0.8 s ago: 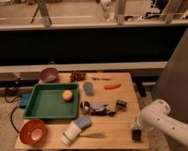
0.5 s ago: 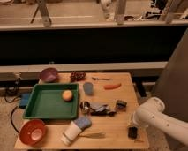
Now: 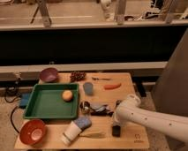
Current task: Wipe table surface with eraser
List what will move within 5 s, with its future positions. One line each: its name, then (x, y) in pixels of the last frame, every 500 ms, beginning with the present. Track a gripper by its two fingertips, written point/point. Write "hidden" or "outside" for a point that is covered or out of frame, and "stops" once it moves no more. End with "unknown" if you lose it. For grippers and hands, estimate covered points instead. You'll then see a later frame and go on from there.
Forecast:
black eraser: (116, 130) (112, 133) (123, 135) (133, 136) (134, 136) (120, 134) (114, 135) (124, 137) (133, 136) (128, 131) (118, 125)
robot's right gripper: (116, 126)/(113, 126) (111, 129)/(108, 129) (124, 136)/(121, 136) (138, 135)/(135, 135) (136, 131)/(132, 130) (119, 129)/(116, 128) (113, 131)/(110, 131) (122, 134)/(119, 134) (133, 133)/(130, 133) (130, 128)/(127, 127) (118, 122)/(115, 122)

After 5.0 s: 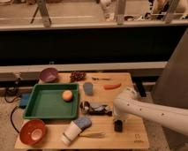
black eraser: (118, 125) (120, 132) (125, 141) (132, 139) (125, 128) (119, 130) (125, 137) (131, 141) (131, 133) (124, 128) (118, 129)
robot's right gripper: (118, 122)/(115, 122) (119, 127)/(115, 127) (124, 137)/(121, 137) (132, 136)/(129, 136) (126, 125)/(123, 125) (117, 126)/(114, 126) (121, 136)/(118, 136) (131, 137)/(128, 137) (131, 129)/(128, 129) (120, 124)/(117, 124) (117, 125)/(114, 125)

